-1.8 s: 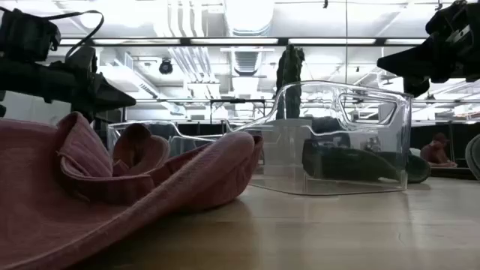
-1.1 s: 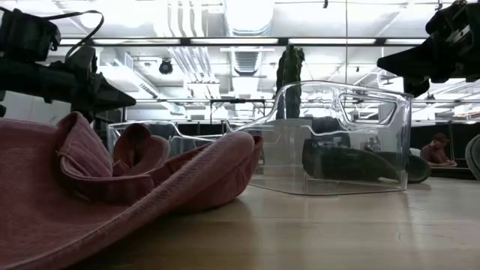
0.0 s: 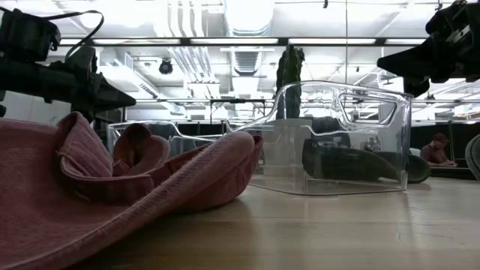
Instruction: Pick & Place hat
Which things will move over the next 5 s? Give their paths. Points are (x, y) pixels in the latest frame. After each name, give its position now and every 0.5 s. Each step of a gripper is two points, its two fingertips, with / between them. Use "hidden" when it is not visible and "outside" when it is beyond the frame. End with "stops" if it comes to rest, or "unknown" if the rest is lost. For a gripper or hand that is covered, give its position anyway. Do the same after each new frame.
robot's right gripper: (377, 64)/(377, 64) (377, 64)/(377, 64) (377, 64)/(377, 64) (377, 64)/(377, 64) (377, 64)/(377, 64) (377, 52)/(377, 52) (377, 34)/(377, 34) (375, 39)/(375, 39) (372, 61)/(372, 61) (370, 77)/(370, 77) (368, 89)/(368, 89)

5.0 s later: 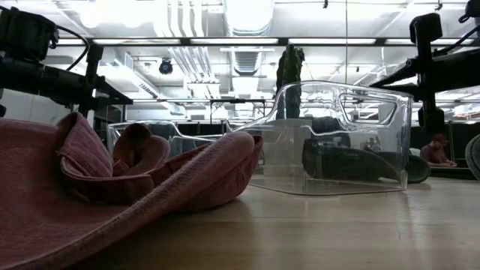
dark green cap: (360, 163) (360, 163) (360, 163) (360, 163) (360, 163) (360, 163) (360, 163) (360, 163) (359, 163) (359, 164) (341, 146)
robot's right gripper: (368, 89)/(368, 89) (366, 102)/(366, 102) (366, 103)/(367, 107) (358, 73)/(363, 89) (406, 89)/(421, 96) (405, 114)/(421, 119) (402, 139)/(416, 143) (412, 161)/(428, 164) (409, 171)/(422, 174) (404, 162)/(405, 162) (382, 128)/(382, 128)

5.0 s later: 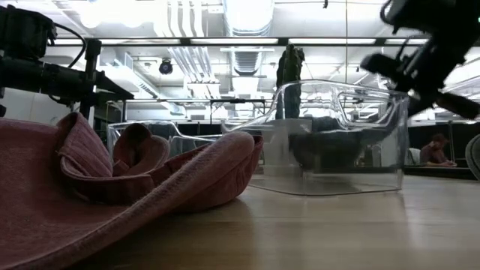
dark green cap: (341, 146) (315, 96) (279, 75) (292, 92) (304, 106) (317, 105) (324, 112) (311, 141) stops
clear plastic bin: (323, 141) (317, 142) (317, 142) (339, 140) (358, 138) (365, 136) (364, 135) (339, 133) stops
robot's right gripper: (382, 128)/(382, 128) (368, 75)/(369, 75) (338, 53)/(338, 53) (327, 75)/(327, 76) (365, 75)/(366, 75) (377, 54)/(378, 54) (371, 65)/(378, 68) (365, 56)/(385, 69) (388, 41)/(398, 57) outside outside

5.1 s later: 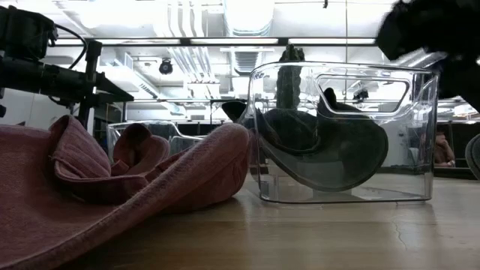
dark gray cap: (475, 157) (474, 164) (473, 121) hidden hidden hidden hidden hidden hidden (380, 2) (394, 26)
robot's left gripper: (133, 101)/(133, 101) (133, 99)/(133, 99) (136, 71)/(136, 70) (139, 26)/(139, 25) outside outside outside outside outside outside (299, 21)/(300, 20)

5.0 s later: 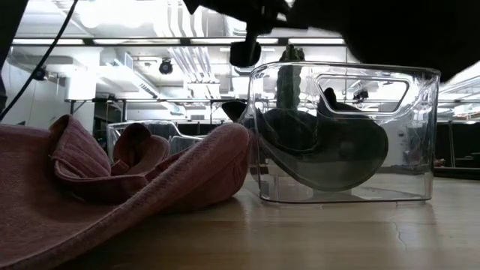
dark green cap: (311, 141) (311, 141) (311, 141) (311, 141) (311, 141) (311, 141) (311, 141) (315, 145) (319, 149) stops
dark gray cap: (394, 26) (354, 14) (332, 5) (329, 2) (326, 1) (319, 1) (312, 1) (312, 41) (314, 92) (315, 116) (315, 121)
robot's left gripper: (299, 21)/(300, 20) (289, 17)/(289, 16) outside outside outside outside outside outside outside outside outside
robot's right gripper: outside outside outside outside outside outside outside (347, 10)/(347, 11) (351, 63)/(352, 63) (350, 91)/(354, 93) (365, 20)/(388, 41)

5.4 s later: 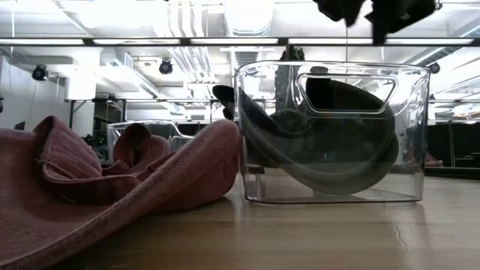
dark green cap: (317, 152) (317, 152) (317, 152) (317, 152) (317, 152) (317, 152) (317, 152) (315, 152) (309, 152) (306, 153) (303, 153)
dark gray cap: (315, 125) (315, 125) (315, 125) (315, 125) (315, 125) (315, 125) (315, 125) (314, 126) (308, 129) (305, 130) (301, 130)
clear plastic bin: (331, 133) (331, 133) (331, 133) (331, 133) (331, 133) (331, 133) (331, 133) (330, 133) (321, 136) (315, 137) (310, 139)
dusty pink cap: (95, 184) (95, 184) (95, 184) (95, 184) (95, 184) (95, 184) (95, 184) (95, 184) (99, 172) (116, 109) (134, 46)
robot's left gripper: outside outside (172, 26)/(172, 7) (176, 31)/(177, 12) (168, 18)/outside outside stops
robot's right gripper: (353, 25)/(377, 43) (380, 32)/(404, 51) (293, 12)/(311, 39) outside outside/(220, 21) outside outside outside (167, 88)/(238, 148) (174, 125)/(200, 147) (141, 12)/(141, 13)

